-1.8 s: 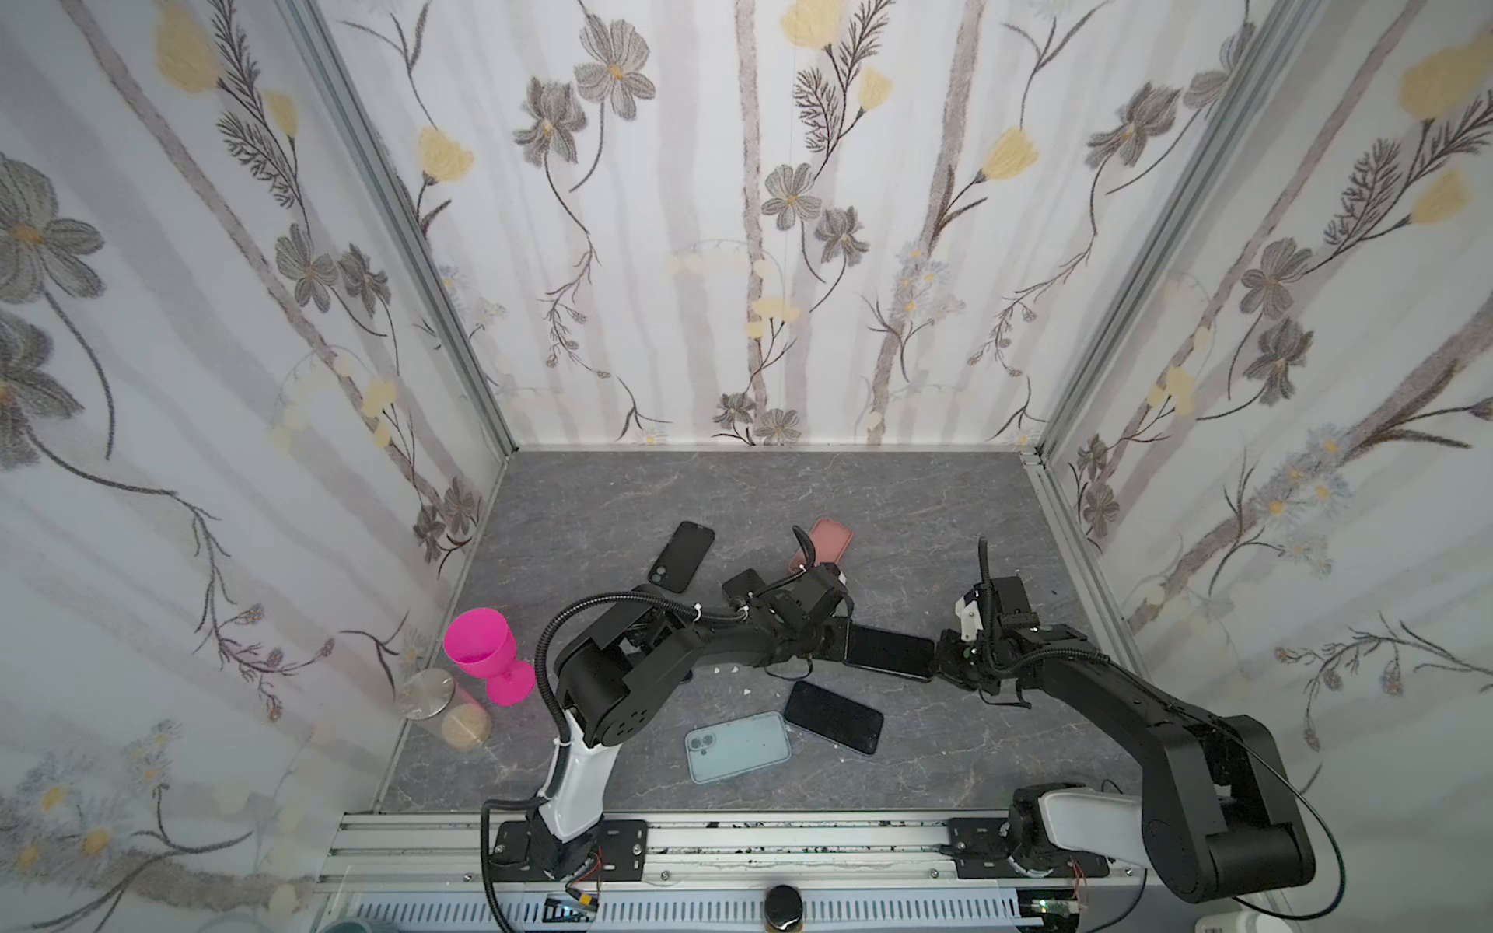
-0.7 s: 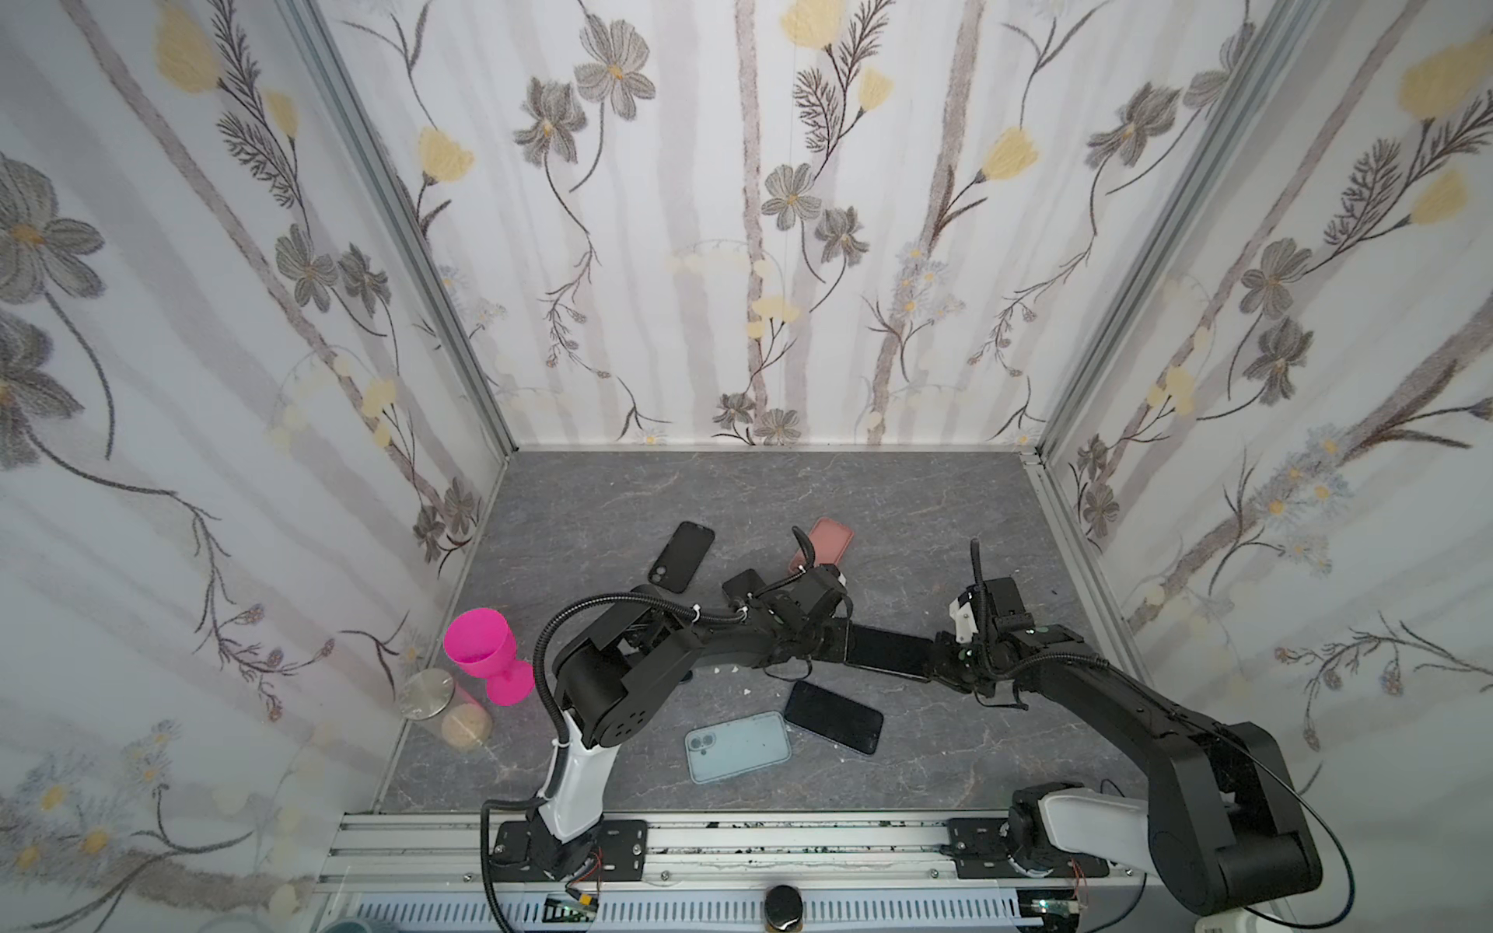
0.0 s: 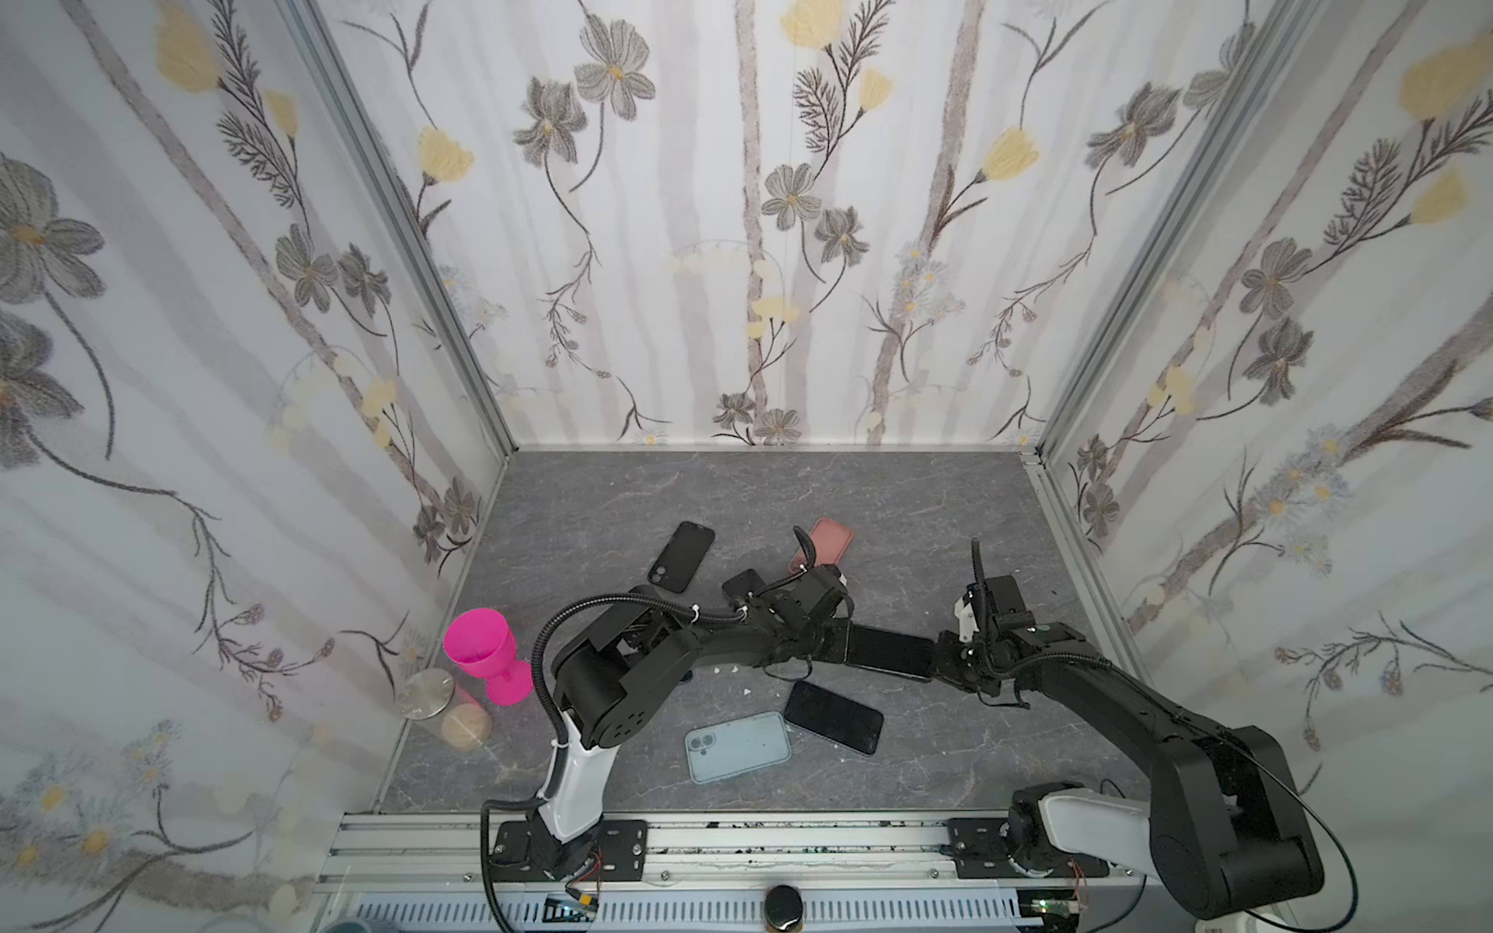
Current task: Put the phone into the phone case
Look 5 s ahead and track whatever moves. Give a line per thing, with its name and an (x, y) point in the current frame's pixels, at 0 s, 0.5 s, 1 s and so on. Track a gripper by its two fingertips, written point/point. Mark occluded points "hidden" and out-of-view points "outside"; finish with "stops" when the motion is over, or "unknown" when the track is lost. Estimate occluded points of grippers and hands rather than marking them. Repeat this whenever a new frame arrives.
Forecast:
robot's right gripper: (930, 669)/(936, 671) (929, 675)/(931, 677) (929, 676)/(931, 677) (936, 634)/(945, 637) (935, 646)/(941, 647) stops

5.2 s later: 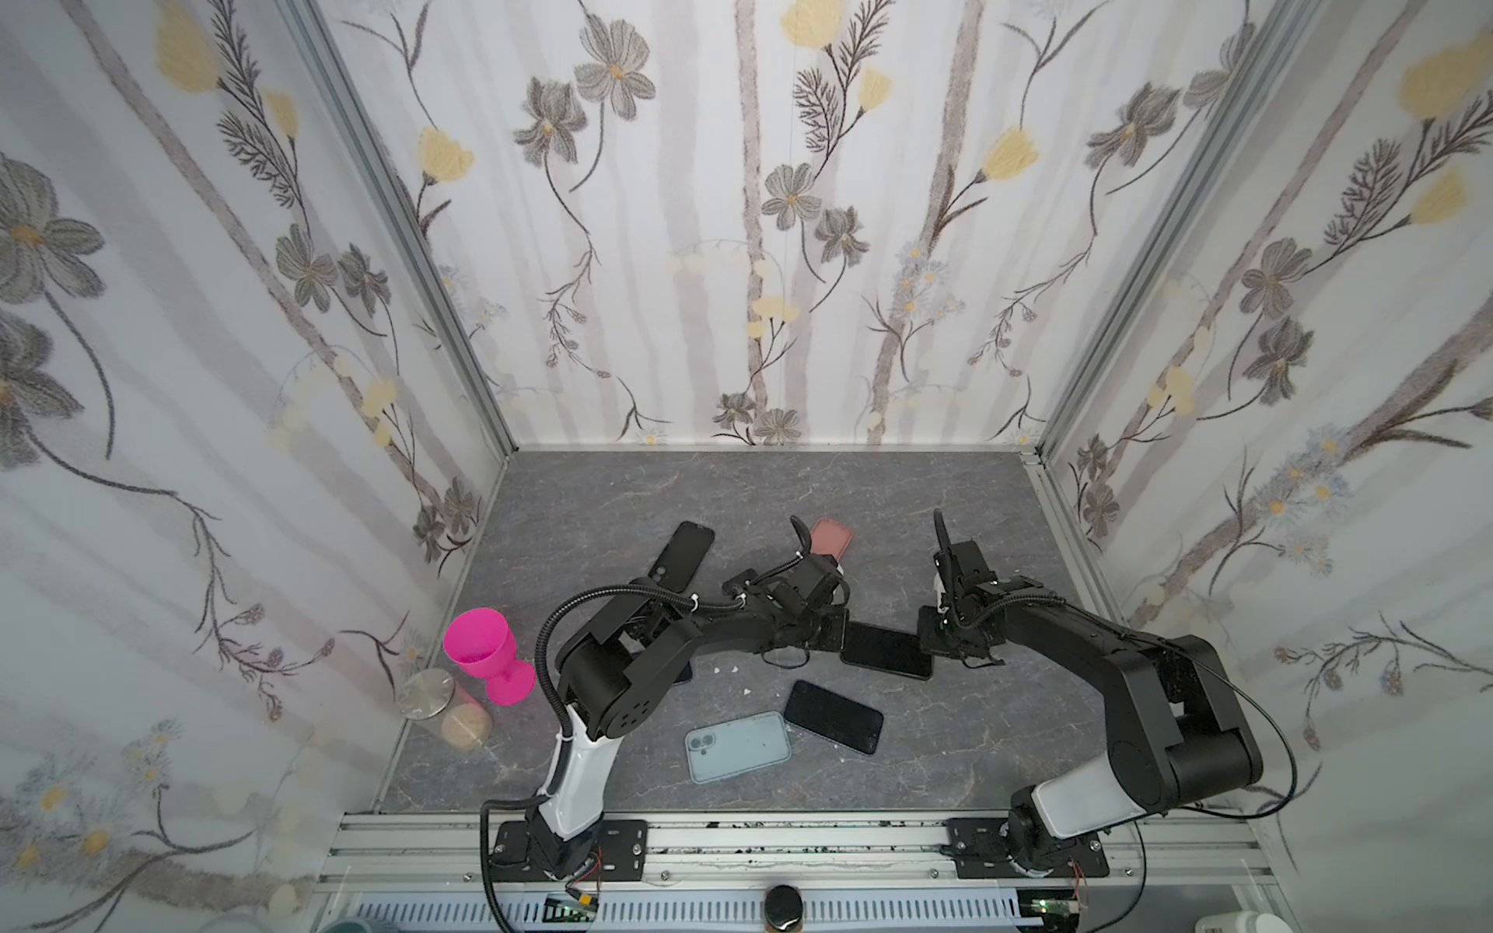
black phone in black case: (887, 651) (887, 651) (887, 651) (887, 653) (887, 654) (887, 655) (887, 655) (887, 655) (898, 639) (926, 588) (939, 530)
robot's left gripper: (841, 634)/(850, 635) (841, 635)/(850, 635) (841, 635)/(850, 636) (842, 632)/(851, 633) (843, 551)/(855, 553) (747, 518)/(802, 553) (745, 577)/(783, 637) (746, 588)/(781, 651) (745, 587)/(780, 650) (739, 584)/(777, 643) (732, 579)/(772, 635)
robot's right gripper: (928, 646)/(935, 647) (931, 648)/(936, 649) (926, 645)/(929, 645) (924, 639)/(931, 640) (895, 584)/(936, 574) (874, 627)/(909, 582) (875, 661)/(907, 620) (879, 680)/(910, 641) (882, 654)/(911, 631) (917, 589)/(951, 581) (926, 527)/(960, 527)

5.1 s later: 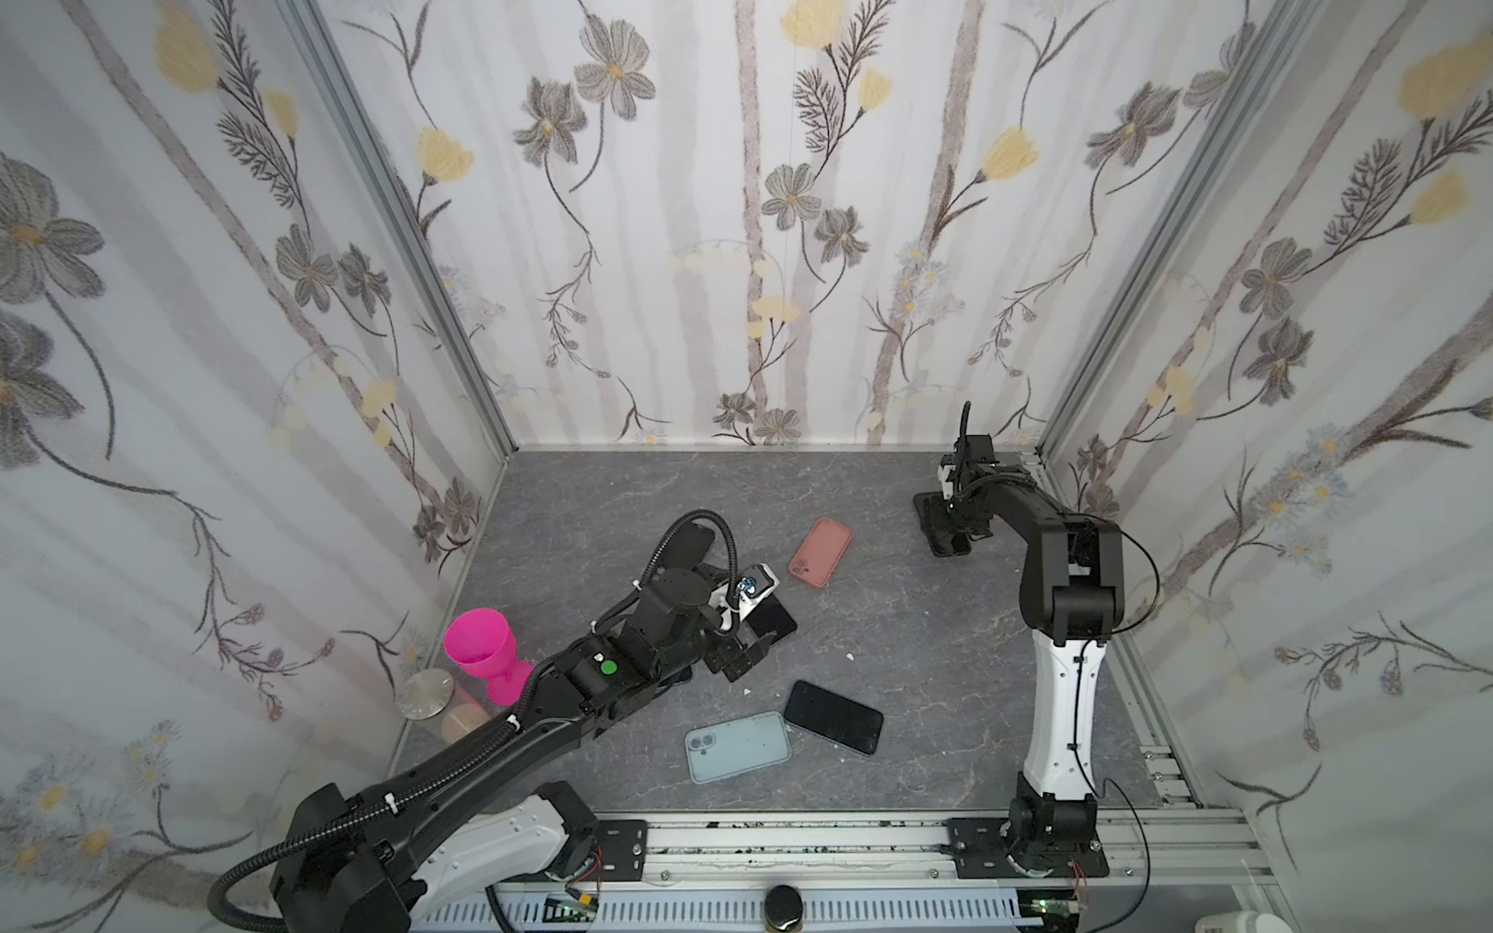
robot's left gripper: (731, 578)/(771, 633) (722, 569)/(766, 623) (710, 556)/(757, 605) (700, 550)/(748, 594) (699, 549)/(748, 590) (695, 535)/(748, 573) (705, 530)/(758, 558) (737, 532)/(782, 547) (765, 546)/(807, 554) stops
robot's right gripper: (926, 527)/(960, 527) (922, 530)/(966, 531) (918, 531)/(965, 530) (887, 512)/(934, 504) (837, 490)/(880, 473) (829, 486)/(872, 459) (849, 513)/(893, 492) (880, 570)/(924, 564) (847, 665)/(892, 650) (818, 728)/(861, 692) (811, 738)/(849, 702)

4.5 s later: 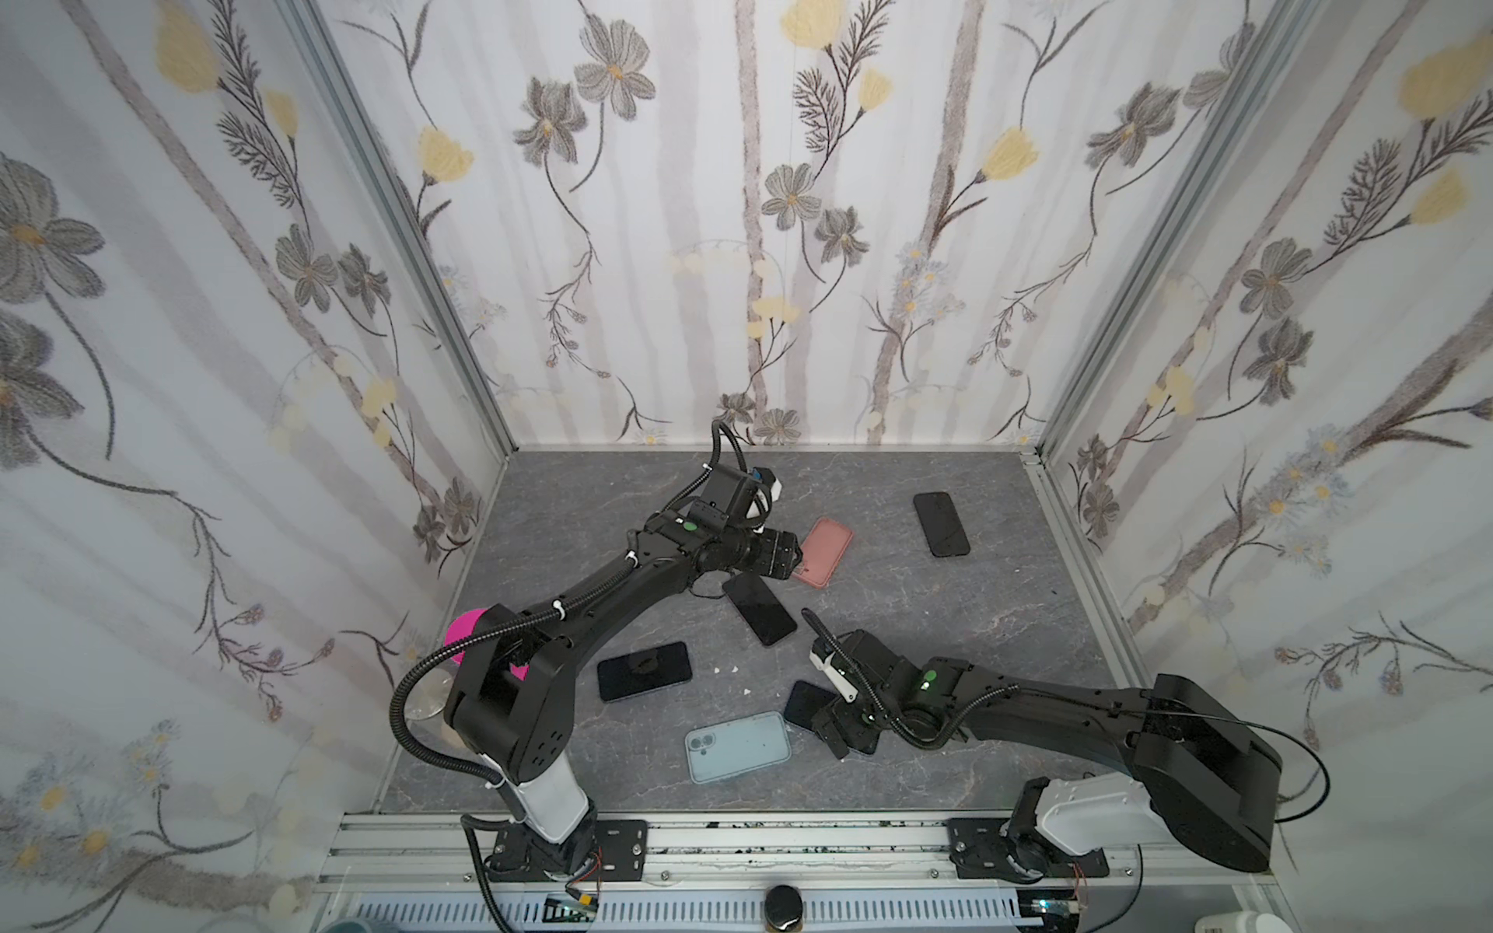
black phone: (833, 716) (831, 719) (838, 715) (857, 700) (869, 693) (869, 678) (862, 663) (856, 653) (844, 611) (805, 501) (786, 448)
robot's left gripper: (759, 549)/(801, 557) (752, 544)/(796, 553) (743, 540)/(787, 551) (750, 548)/(792, 558) (777, 577)/(816, 586) (802, 599)/(836, 608) (816, 613)/(842, 620) (834, 623)/(838, 623) (833, 590)/(835, 590) (756, 482)/(758, 482) (725, 446)/(726, 447)
robot's right gripper: (817, 730)/(860, 694) (811, 738)/(848, 702) (813, 721)/(843, 697) (834, 700)/(865, 683) (848, 690)/(881, 677) (847, 678)/(879, 666) (839, 656)/(871, 644) (833, 651)/(864, 638) (822, 618)/(873, 598) (850, 498)/(880, 492) (838, 477)/(841, 470)

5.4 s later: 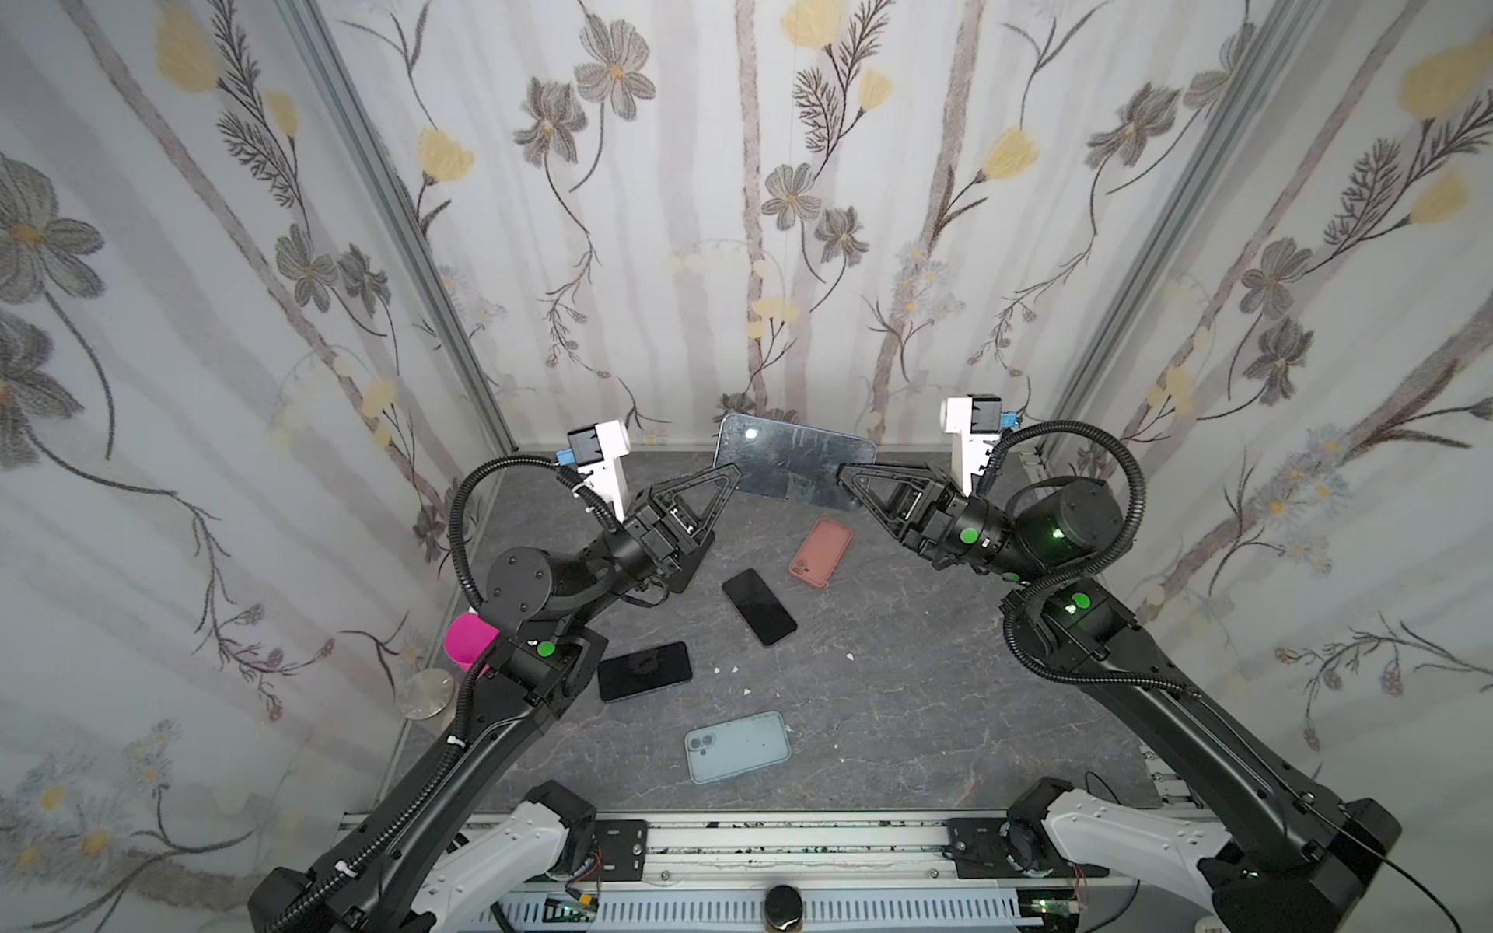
black phone: (795, 460) (802, 466) (856, 506) (867, 529) (870, 527) (874, 529) (895, 529) (924, 523) (920, 525) (879, 587) (834, 657)
light blue phone case: (737, 746) (737, 746) (737, 746) (737, 746) (738, 745) (755, 731) (798, 702) (821, 681) stops
robot's left gripper: (732, 464)/(733, 465) (711, 470)/(723, 478) (708, 619)/(744, 611) (754, 701)/(788, 694) (764, 734)/(799, 728) (794, 731)/(827, 726) (841, 706)/(872, 703) (867, 672)/(900, 670) (826, 637)/(861, 637) (735, 631)/(768, 626) (743, 660)/(772, 652)
robot's right gripper: (841, 473)/(840, 468) (848, 475)/(847, 473) (890, 511)/(892, 511) (896, 530)/(898, 530) (894, 530)/(896, 530) (900, 533)/(902, 533) (921, 535)/(923, 535) (949, 529)/(951, 530) (949, 522)/(951, 523) (899, 588)/(901, 588) (856, 644)/(858, 644)

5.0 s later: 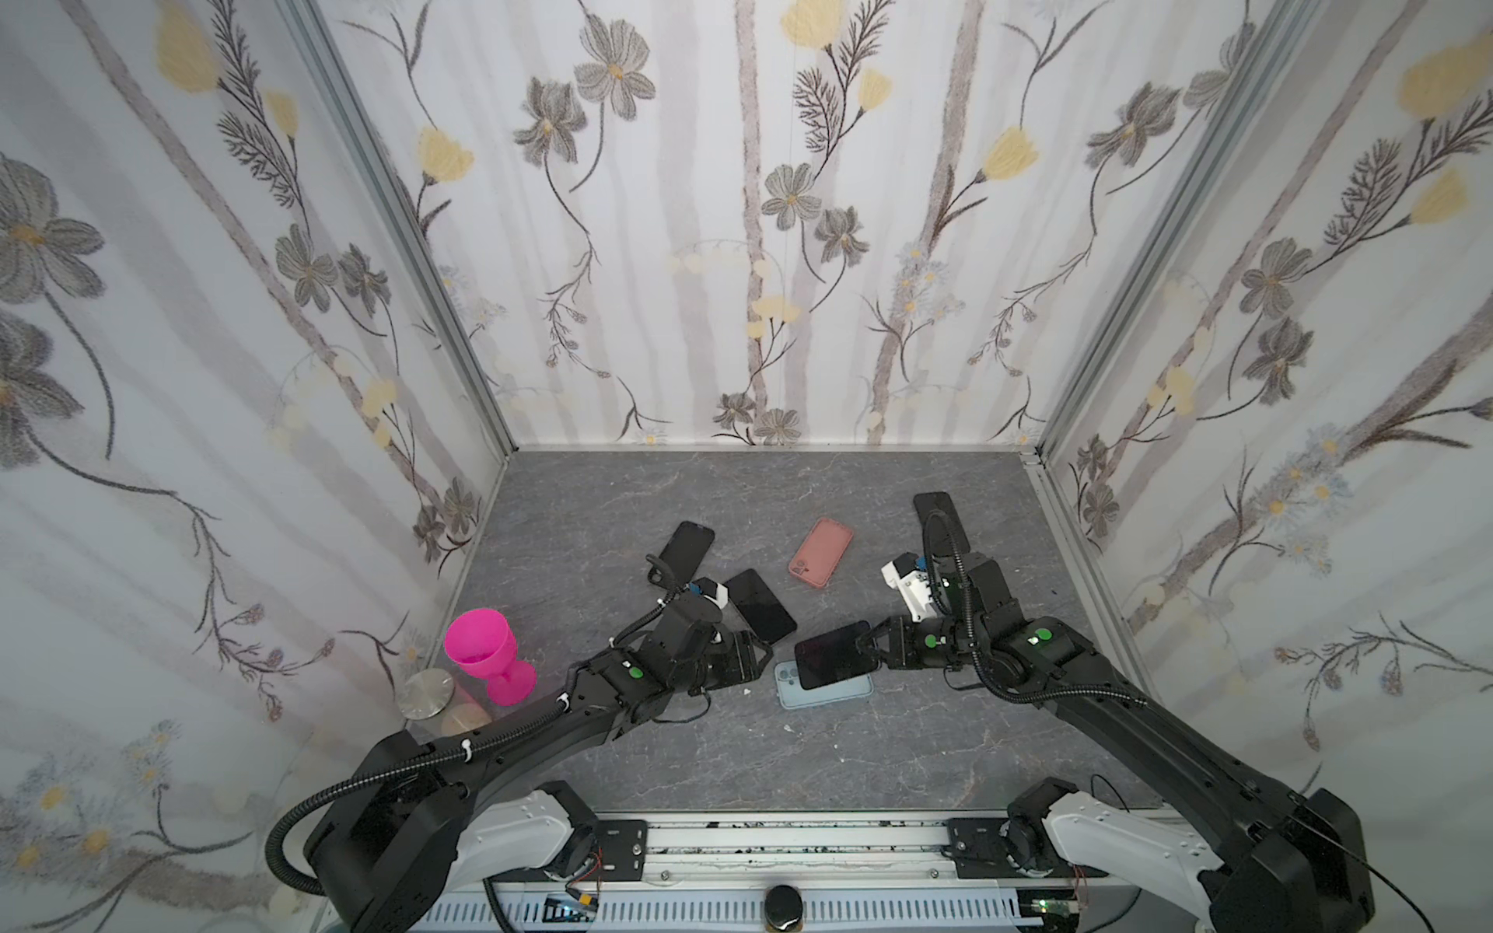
robot's left gripper: (741, 660)/(770, 652) (760, 668)/(783, 660) (771, 688)/(788, 683) (779, 690)/(795, 685) (778, 688)/(794, 685) (776, 689)/(792, 686) (783, 683)/(799, 681) (786, 691)/(803, 689) (788, 691)/(803, 689) (785, 690)/(800, 689) (783, 672)/(800, 670)
robot's right gripper: (858, 644)/(860, 644) (842, 658)/(844, 659) (846, 661)/(848, 662) (846, 668)/(848, 669) (853, 682)/(855, 684) (866, 675)/(882, 681) (887, 683)/(895, 685) (885, 697)/(888, 698) (883, 702)/(886, 702) (876, 695)/(886, 696) (874, 656)/(889, 656)

